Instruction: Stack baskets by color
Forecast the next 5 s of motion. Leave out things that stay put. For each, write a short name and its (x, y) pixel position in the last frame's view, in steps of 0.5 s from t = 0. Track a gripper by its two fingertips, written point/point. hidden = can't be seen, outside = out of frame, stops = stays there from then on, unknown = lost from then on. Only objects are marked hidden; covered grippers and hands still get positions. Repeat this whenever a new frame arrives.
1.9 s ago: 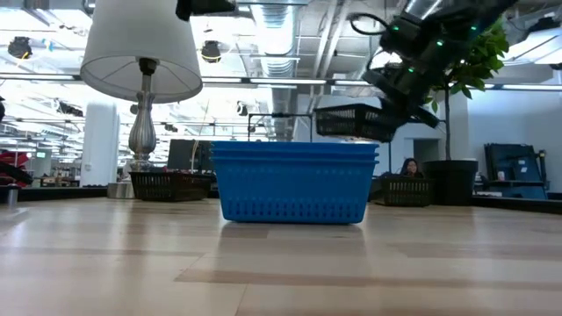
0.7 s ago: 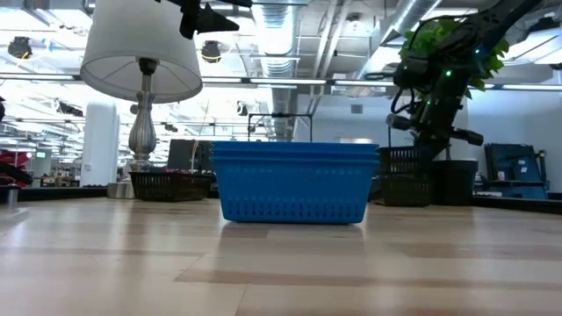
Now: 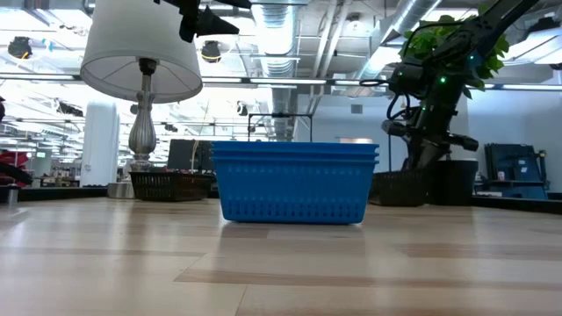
orange plastic basket: hidden hidden hidden hidden hidden hidden hidden hidden (525, 85) (367, 74) (318, 99)
robot's left gripper: (239, 31)/(250, 9) (234, 42)/(245, 22) (189, 114)/(206, 110) (182, 153)/(198, 154) (199, 153)/(216, 151) (207, 150)/(223, 147) (206, 150)/(223, 147) (206, 150)/(224, 147) (206, 151)/(224, 146) (215, 150)/(232, 140) (188, 149)/(203, 147)
robot's right gripper: (409, 172)/(419, 174) (400, 156)/(417, 161) (371, 123)/(385, 132) (369, 68)/(374, 93) outside/(547, 46) outside outside outside (521, 129)/(521, 131) (384, 98)/(385, 99) (340, 111)/(340, 111)

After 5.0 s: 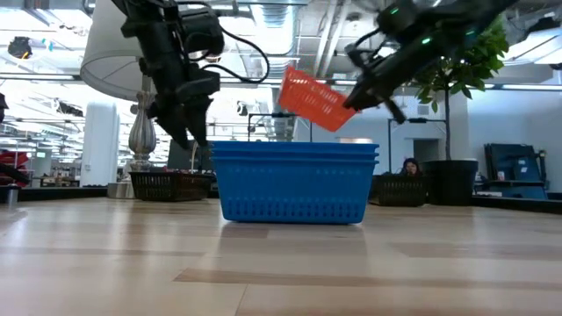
orange plastic basket: (318, 99) (293, 130) (286, 150) (284, 150) (284, 151) hidden hidden hidden hidden hidden hidden
robot's left gripper: (188, 149)/(203, 147) (172, 143)/(185, 142) (167, 141)/(180, 141) (171, 140)/(185, 140) (171, 140)/(185, 140) (172, 140)/(186, 139) (172, 140)/(186, 139) (165, 141)/(179, 141) (158, 143)/(178, 143) (158, 161)/(180, 159) (175, 174)/(198, 175)
robot's right gripper: (340, 111)/(340, 111) (300, 138)/(300, 138) (312, 155)/(313, 155) (312, 155)/(313, 156) (311, 155)/(314, 157) (309, 153)/(316, 158) (297, 142)/(312, 154) (295, 91)/(306, 107) (340, 38)/(347, 58) (358, 34)/(363, 51) (355, 41)/(361, 56)

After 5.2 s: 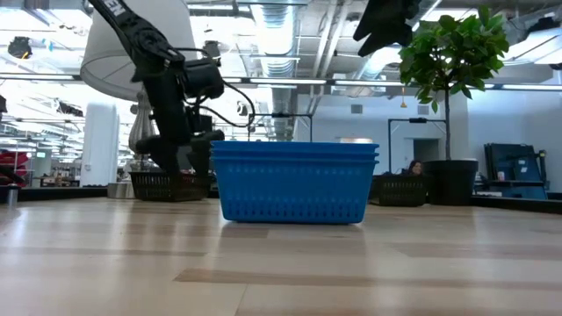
black plastic basket: (171, 186) (171, 186) (207, 151) (258, 104) (283, 105) (295, 105) (310, 106) (340, 115) (371, 125) (395, 135) (398, 148)
robot's left gripper: (181, 182)/(204, 183) (181, 195)/(192, 196) (192, 153)/(192, 153) (242, 103)/(242, 103) (262, 109)/(262, 109) (280, 99)/(280, 99) (285, 96)/(285, 96) (289, 43)/(294, 31) (256, 33)/(261, 13) (257, 45)/(263, 21) (257, 44)/(262, 20)
robot's right gripper: (355, 41)/(361, 56) (360, 43)/(365, 58) (376, 45)/(380, 60) (364, 52)/(377, 66) (326, 72)/(342, 89) (316, 101)/(334, 114) (324, 112)/(326, 113) (343, 118)/(343, 118) (374, 129)/(374, 129) (383, 130)/(383, 130) (387, 140)/(387, 140)

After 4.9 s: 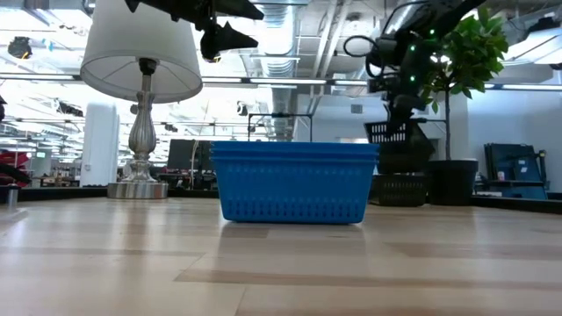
black plastic basket: (400, 147) (394, 154) (398, 174) (400, 186) stops
robot's left gripper: (257, 44)/(262, 20) (256, 46)/(261, 22) (256, 47)/(261, 23) (254, 50)/(259, 29) (250, 58)/(253, 40) (248, 24)/(249, 1) (228, 10)/outside (207, 40)/(206, 30) (179, 63)/(179, 63) (171, 63)/(171, 63) (164, 63)/(164, 63)
robot's right gripper: (387, 136)/(387, 136) (385, 145)/(384, 144) (384, 145)/(382, 143) (378, 140)/(373, 135) (380, 93)/(378, 102) (380, 31)/(377, 44) (379, 20)/(375, 32) (391, 30)/(389, 40) (409, 44)/(407, 53) (415, 68)/(413, 77) (431, 71)/(430, 81)

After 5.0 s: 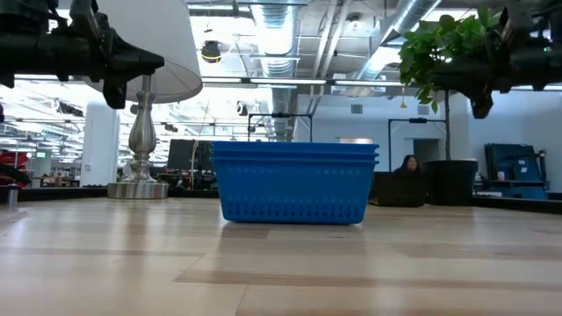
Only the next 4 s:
robot's left gripper: (164, 63)/(164, 63) (161, 63)/(161, 63) (156, 71)/(156, 71) (156, 60)/(156, 60) (158, 69)/(158, 69) (158, 88)/(158, 88) stops
robot's right gripper: (431, 71)/(430, 81) (435, 84)/(433, 89) (439, 99)/(439, 100) (435, 83)/(434, 83) (435, 88)/(434, 91) stops

